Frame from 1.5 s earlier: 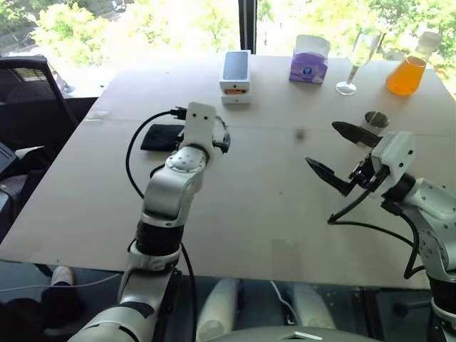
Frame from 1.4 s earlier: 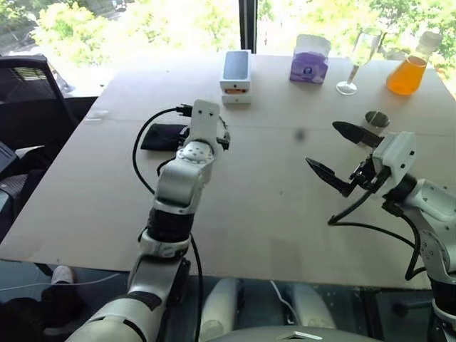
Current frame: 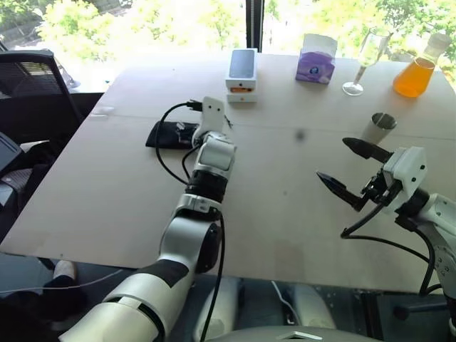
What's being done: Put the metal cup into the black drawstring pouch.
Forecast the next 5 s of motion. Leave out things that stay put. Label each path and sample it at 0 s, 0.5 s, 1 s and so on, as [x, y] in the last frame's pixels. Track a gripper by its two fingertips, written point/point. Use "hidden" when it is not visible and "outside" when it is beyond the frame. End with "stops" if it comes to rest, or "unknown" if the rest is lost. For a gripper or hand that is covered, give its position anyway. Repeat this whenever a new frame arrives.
black drawstring pouch: [178, 135] [174, 134] [190, 137] [225, 146] [229, 148] [234, 151] [244, 150] [250, 152] [253, 149] [251, 135] [249, 128]
metal cup: [378, 130] [378, 130] [375, 130] [372, 129] [371, 128] [371, 127] [327, 138] [283, 150] [271, 159] [273, 148] [271, 137]
left gripper: [180, 130]/[213, 137] [175, 128]/[197, 134] [203, 131]/[209, 135] [248, 140]/[251, 143] [253, 143]/[256, 146] [258, 146]/[260, 149] [266, 141]/[268, 145] [267, 146]/[268, 151] [270, 149]/[271, 153] [271, 140]/[272, 145] [269, 134]/[271, 139]
right gripper: [316, 172]/[343, 140] [317, 172]/[343, 140] [326, 163]/[354, 132] [341, 144]/[368, 117] [348, 137]/[370, 115] [356, 129]/[372, 113] [318, 138]/[334, 128] [276, 146]/[292, 144] [264, 163]/[278, 155] [270, 150]/[283, 144] [269, 143]/[282, 133]

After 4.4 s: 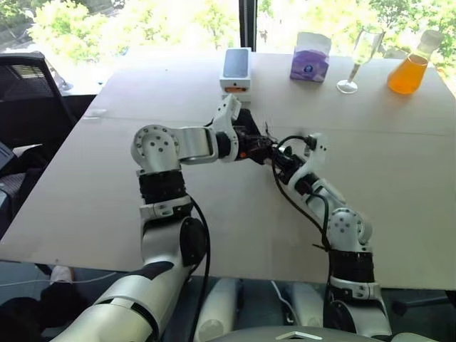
black drawstring pouch: [252, 137] [249, 130] [248, 121] [251, 126] [251, 122] [250, 111] [249, 101] [247, 119] [245, 137] [241, 145] [230, 167]
metal cup: [273, 150] [271, 140] [271, 128] [267, 133] [262, 130] [261, 122] [259, 115] hidden hidden hidden hidden
left gripper: [271, 142]/[272, 146] [270, 135]/[271, 140] [266, 131]/[268, 136] [271, 131]/[272, 136] [273, 122]/[275, 127] [273, 110]/[275, 114] [274, 99]/[276, 103] [273, 109]/[275, 112] [273, 119]/[275, 122] [266, 120]/[269, 123] [253, 141]/[255, 144]
right gripper: [270, 152]/[284, 146] [269, 145]/[282, 135] [266, 136]/[279, 125] [262, 146]/[279, 135] [257, 146]/[275, 135] [255, 140]/[272, 129] [252, 135]/[269, 124] [247, 140]/[262, 129] [243, 145]/[254, 133] [236, 152]/[246, 138] [222, 175]/[229, 161]

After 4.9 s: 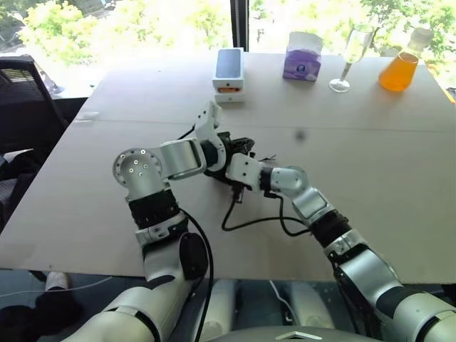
black drawstring pouch: [229, 165] [233, 174] [237, 167] [234, 171] [238, 174] [240, 170] [242, 171] [236, 173] [227, 175] [232, 161] [240, 156]
left gripper: [252, 140]/[254, 143] [254, 145]/[256, 147] [258, 138]/[260, 141] [258, 141]/[260, 143] [264, 145]/[266, 147] [268, 142]/[270, 145] [270, 142]/[273, 145] [267, 143]/[269, 146] [261, 144]/[263, 147] [249, 157]/[250, 160] [244, 161]/[244, 165]
right gripper: [221, 174]/[228, 160] [226, 179]/[232, 165] [227, 174]/[234, 161] [225, 179]/[230, 166] [228, 185]/[231, 172] [229, 185]/[232, 173] [230, 186]/[233, 173] [224, 185]/[229, 172] [217, 182]/[223, 169] [242, 158]/[248, 146] [260, 149]/[265, 139]

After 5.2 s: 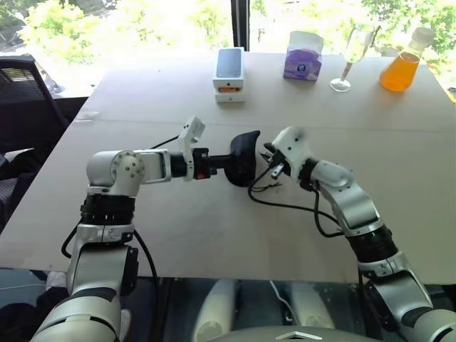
black drawstring pouch: [242, 158] [247, 152] [251, 149] [254, 151] [263, 158] [267, 161] stops
left gripper: [246, 159]/[246, 162] [248, 140]/[249, 144] [252, 135]/[253, 138] [250, 138]/[253, 145] [248, 146]/[257, 165] [284, 145]/[294, 168] [299, 148]/[303, 158] [297, 158]/[299, 164] [289, 174]/[292, 179] [258, 147]/[265, 151] [229, 117]/[239, 118]
right gripper: [260, 153]/[264, 144] [263, 167]/[282, 150] [254, 180]/[266, 170] [280, 166]/[282, 163] [298, 151]/[300, 147] [299, 146]/[301, 142] [300, 140]/[303, 135] [328, 124]/[331, 118] [351, 134]/[353, 130] [345, 168]/[357, 159] [338, 192]/[362, 177]

